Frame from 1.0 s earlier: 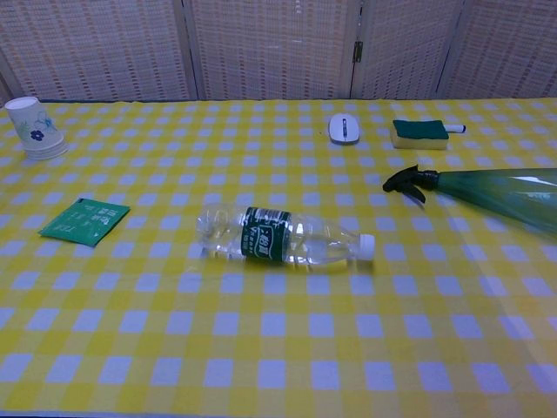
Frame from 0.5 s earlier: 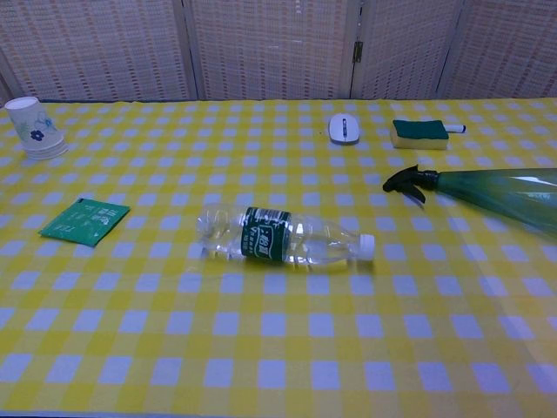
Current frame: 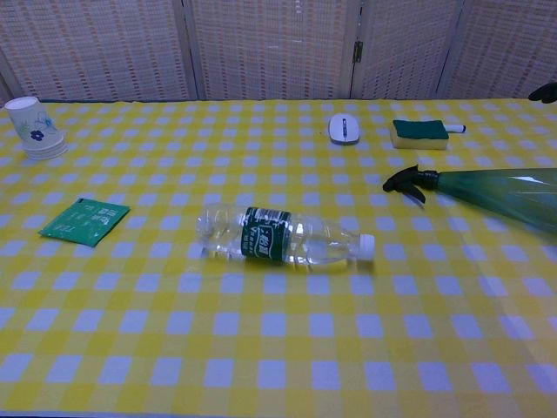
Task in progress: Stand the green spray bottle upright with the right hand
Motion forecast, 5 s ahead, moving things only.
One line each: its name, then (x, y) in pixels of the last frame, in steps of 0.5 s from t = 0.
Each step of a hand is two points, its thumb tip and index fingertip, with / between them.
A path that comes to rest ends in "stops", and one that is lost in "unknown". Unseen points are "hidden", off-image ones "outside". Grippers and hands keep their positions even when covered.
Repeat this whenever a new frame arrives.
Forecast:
green spray bottle: (507, 194) (507, 194) (507, 195) (503, 190) (479, 146) (449, 105) (452, 139) (464, 152) (484, 160) (506, 173) (513, 173)
right robot hand: (555, 155)/(529, 98) (482, 192)/(452, 141) (476, 206)/(447, 163) (463, 194)/(446, 164) (444, 124)/(441, 86) (449, 62)/(461, 16) (450, 110)/(463, 56) (468, 124)/(477, 73) (503, 132)/(484, 88) (544, 133)/(520, 84) (555, 121)/(539, 63)

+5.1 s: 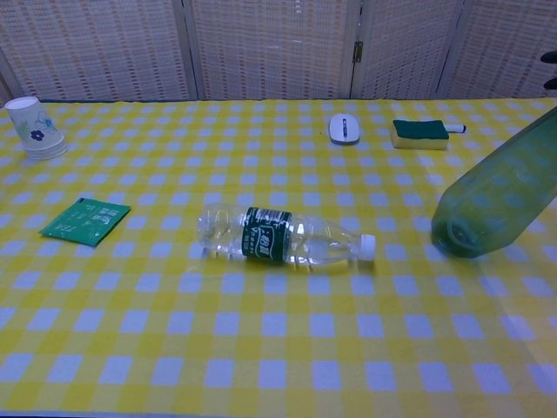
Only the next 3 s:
green spray bottle: (513, 172) (503, 163) (499, 162) (499, 162) (494, 159) stops
right robot hand: (555, 118)/(541, 58) (528, 113)/(509, 57) (517, 118)/(511, 30) (519, 120)/(512, 29) (513, 119)/(508, 19) (549, 111)/(544, 14) outside

